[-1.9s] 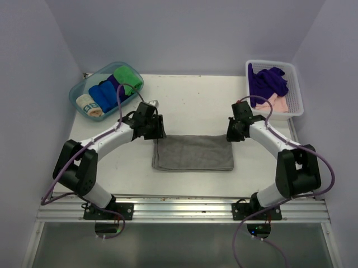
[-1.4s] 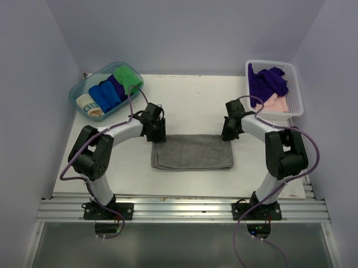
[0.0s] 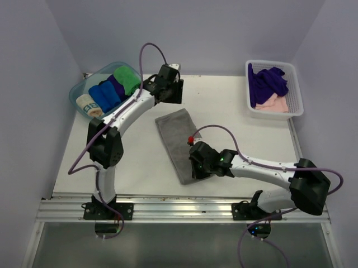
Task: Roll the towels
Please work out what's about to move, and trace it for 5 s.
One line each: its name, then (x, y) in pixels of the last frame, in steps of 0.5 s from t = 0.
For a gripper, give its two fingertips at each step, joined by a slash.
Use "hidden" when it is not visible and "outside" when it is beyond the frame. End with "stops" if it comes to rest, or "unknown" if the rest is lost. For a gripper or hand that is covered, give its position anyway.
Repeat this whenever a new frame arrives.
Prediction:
robot's left gripper: (170, 100)/(181, 101) (156, 123)/(167, 124) (163, 129)/(172, 130) (172, 116)/(182, 116) (171, 126)/(180, 127) (174, 165)/(181, 166) (172, 166)/(180, 167) (166, 175)/(174, 176) (170, 176)/(176, 176) (171, 177)/(178, 178) (174, 178)/(174, 178)
robot's right gripper: (193, 175)/(193, 175) (188, 175)/(188, 175) (204, 152)/(204, 152) (208, 158)/(208, 158) (207, 161)/(207, 161) (207, 169)/(207, 169) (208, 170)/(208, 170) (206, 173)/(214, 171) (206, 176)/(214, 175) (206, 176)/(211, 175) (208, 175)/(208, 175)

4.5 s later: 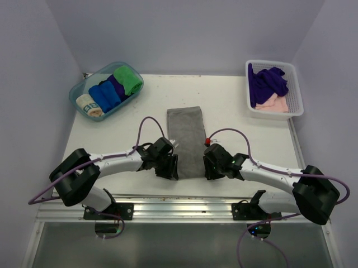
gray towel: (188, 143) (188, 143) (187, 139) (187, 133) (187, 130) (187, 130) (191, 133) (192, 133) (195, 135) (199, 140) (202, 145)
robot's left gripper: (171, 177)/(178, 178) (174, 178)/(174, 178) (176, 166)/(176, 166) (172, 146)/(172, 146) (164, 144)/(173, 143) (170, 136)/(175, 135) (176, 143)/(179, 143) (177, 142)/(181, 141) (179, 141)/(182, 141) stops
robot's right gripper: (206, 176)/(211, 175) (208, 175)/(208, 175) (207, 165)/(207, 165) (205, 149)/(205, 148) (201, 142)/(202, 142) (201, 142)/(202, 142) (205, 148)/(209, 148) (203, 139)/(206, 139) (203, 145)/(204, 145) (195, 161)/(197, 161) (187, 161)/(197, 155)

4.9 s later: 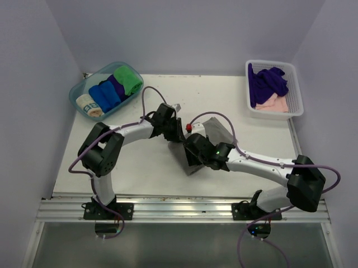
gray towel: (202, 145) (202, 145) (203, 145) (203, 145) (202, 145) (202, 145) (201, 145) (200, 145) (195, 145) (194, 147) (194, 148)
robot's left gripper: (181, 140)/(185, 140) (182, 139)/(186, 139) (178, 137)/(187, 136) (165, 134)/(178, 132) (165, 150)/(178, 147) (173, 147)/(174, 147) (173, 149)/(174, 148) (172, 148)/(173, 148) (160, 141)/(168, 137) (161, 143)/(167, 140) (168, 145)/(174, 142)
robot's right gripper: (190, 158)/(201, 154) (182, 169)/(192, 159) (187, 162)/(188, 161) (185, 162)/(185, 162) (183, 163)/(184, 163) (183, 165)/(187, 163) (178, 162)/(187, 155) (180, 161)/(181, 160) (176, 158)/(177, 158) stops

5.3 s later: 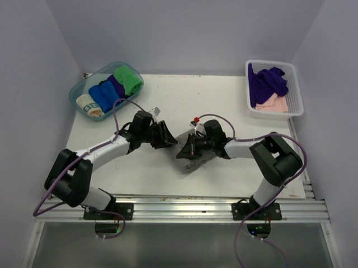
robot's left gripper: (171, 145)/(177, 142) (178, 146)/(183, 144) (183, 146)/(187, 144) (183, 146)/(188, 144) (184, 146)/(188, 144) (184, 146)/(188, 145) (184, 146)/(188, 145) (184, 146)/(188, 145) (183, 146)/(188, 145) (170, 141)/(180, 137) (158, 140)/(170, 136)
robot's right gripper: (177, 157)/(177, 157) (178, 158)/(178, 158) (186, 151)/(193, 152) (183, 157)/(185, 155) (191, 157)/(193, 157) (194, 158)/(195, 157) (183, 159)/(188, 156) (182, 164)/(190, 156) (187, 161)/(188, 160) (182, 161)/(184, 160) (177, 162)/(179, 161)

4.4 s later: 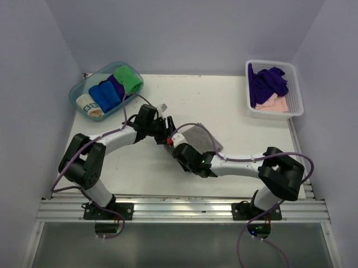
gray towel: (195, 146) (191, 149) (186, 152) (186, 153) (187, 153) (187, 152) (187, 151) (185, 151) stops
robot's left gripper: (173, 142)/(182, 139) (159, 140)/(171, 135) (158, 149)/(171, 144) (163, 150)/(173, 146) (167, 150)/(172, 148) (167, 150)/(171, 148) (166, 150)/(171, 148) (160, 149)/(170, 143) (154, 144)/(166, 137) (161, 149)/(174, 142) (170, 148)/(174, 146)
robot's right gripper: (183, 161)/(185, 160) (177, 162)/(179, 161) (176, 162)/(178, 161) (176, 162)/(178, 162) (177, 162)/(186, 157) (168, 165)/(177, 155) (174, 166)/(181, 157) (180, 160)/(180, 159) (179, 157)/(180, 156) (177, 157)/(177, 157) (175, 157)/(183, 156)

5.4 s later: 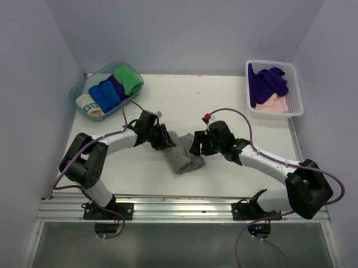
robot's right gripper: (190, 151)/(201, 149) (196, 155)/(201, 155) (197, 151)/(197, 151) (192, 146)/(203, 141) (169, 163)/(180, 153) (175, 158)/(176, 157) (182, 155)/(183, 155) (180, 155)/(181, 154) (182, 156)/(193, 153) (171, 161)/(184, 149) (178, 160)/(181, 157)

